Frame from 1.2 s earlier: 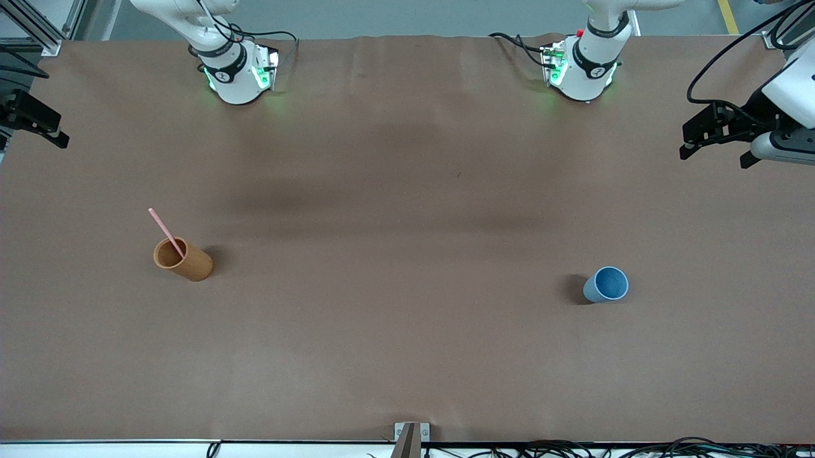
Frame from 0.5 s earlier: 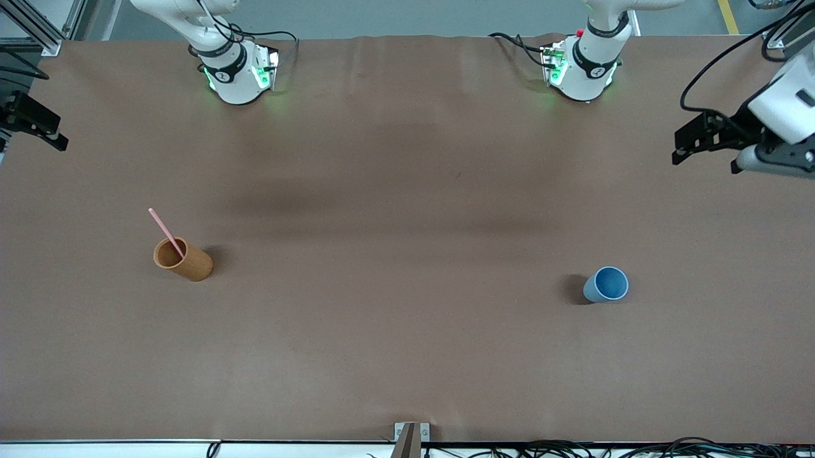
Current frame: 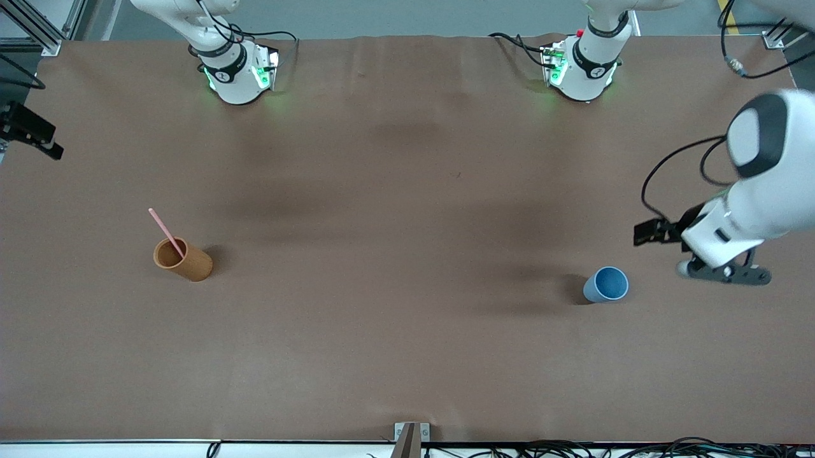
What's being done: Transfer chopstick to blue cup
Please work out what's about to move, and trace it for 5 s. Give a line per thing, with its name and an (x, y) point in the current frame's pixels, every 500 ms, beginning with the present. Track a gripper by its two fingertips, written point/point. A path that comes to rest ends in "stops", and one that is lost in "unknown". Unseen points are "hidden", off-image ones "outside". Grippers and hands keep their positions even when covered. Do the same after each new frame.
pink chopstick: (172, 240) (172, 240) (172, 240) (172, 240) (172, 240) (173, 241) (170, 245) (208, 233) (257, 217) (307, 203) (380, 226)
blue cup: (606, 285) (606, 285) (606, 285) (599, 284) (520, 260) (438, 247) (423, 248) stops
robot's left gripper: (636, 242)/(680, 248) (614, 285)/(651, 286) (609, 286)/(629, 286) (618, 289)/(620, 289) (529, 258)/(531, 257) (443, 240)/(445, 240) (433, 243)/(435, 242) (430, 250)/(444, 244) (501, 258)/(540, 242) (637, 239)/(685, 237) (672, 166)/(728, 172)
robot's right gripper: (1, 156)/(59, 156) (48, 224)/(95, 224) (104, 231)/(140, 231) (139, 210)/(165, 210) (142, 211)/(162, 211) (145, 213)/(161, 213) (151, 214)/(154, 214) (103, 182)/(107, 182) (148, 152)/(153, 152) (294, 159)/(298, 160) (378, 190)/(382, 191)

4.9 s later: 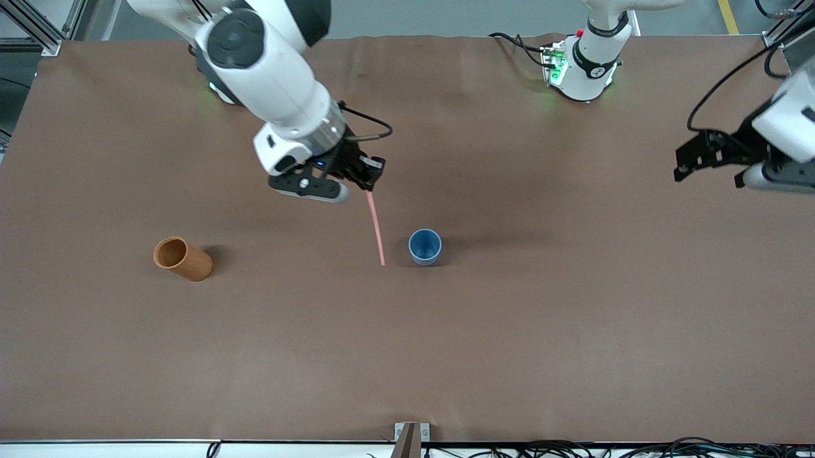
pink chopstick: (376, 226) (399, 225) (408, 219) (420, 221) stops
robot's left gripper: (677, 176)/(732, 182) (668, 163)/(723, 169) stops
robot's right gripper: (368, 186)/(372, 187) (393, 190)/(397, 191) (402, 183)/(406, 184) (413, 187)/(417, 188) (413, 198)/(418, 199) (384, 208)/(419, 211) (213, 211)/(264, 218) (37, 176)/(95, 184) outside/(38, 140) outside/(50, 137) outside/(50, 141)

